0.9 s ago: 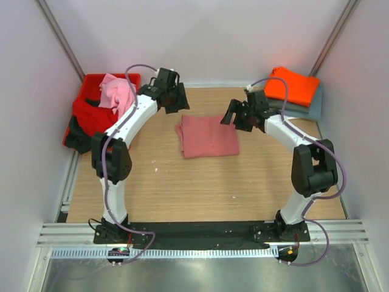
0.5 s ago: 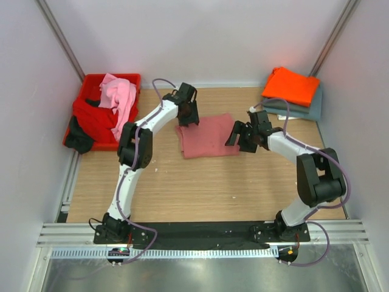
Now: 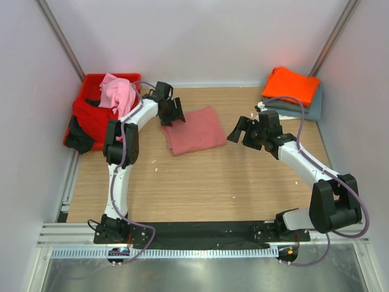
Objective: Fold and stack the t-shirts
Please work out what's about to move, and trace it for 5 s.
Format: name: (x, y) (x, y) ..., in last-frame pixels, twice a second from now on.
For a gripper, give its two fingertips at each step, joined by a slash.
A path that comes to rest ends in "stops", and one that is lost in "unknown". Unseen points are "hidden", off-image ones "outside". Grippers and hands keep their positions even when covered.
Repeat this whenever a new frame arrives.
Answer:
folded dusty-red t-shirt: (194, 131) (194, 131) (193, 133) (189, 135) (192, 134) (195, 132) (195, 132) (195, 132) (191, 133) (202, 127) (227, 111)
robot's left gripper: (174, 125)/(185, 121) (173, 128)/(186, 125) (172, 155)/(182, 153) (156, 142)/(174, 140) (153, 138)/(169, 134) (174, 123)/(185, 121) (162, 114)/(179, 111) (146, 126)/(166, 126) (140, 129)/(161, 130) (134, 144)/(155, 143) (127, 170)/(148, 168)
robot's right gripper: (228, 138)/(243, 143) (225, 138)/(240, 143) (227, 139)/(242, 144) (230, 138)/(246, 143) (235, 150)/(251, 154) (235, 156)/(251, 160) (223, 134)/(238, 142) (219, 119)/(229, 126) (214, 126)/(215, 126) (218, 112)/(219, 112) (237, 90)/(237, 90)

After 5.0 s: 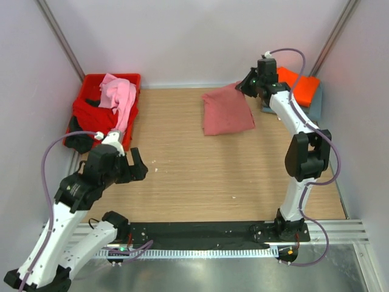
folded dusty-red t-shirt: (227, 111) (257, 87) (259, 83) (281, 73) (286, 75) (290, 79) (290, 82) stops
robot's right gripper: (238, 88)/(239, 88) (262, 64)/(262, 64) (271, 59)/(271, 59) (302, 51)/(302, 52) (310, 56)/(311, 56) (318, 62)/(318, 63) (320, 65)/(324, 73) (339, 66)/(350, 81) (273, 48)/(288, 62) (211, 160)/(230, 159) (217, 171)/(237, 171)

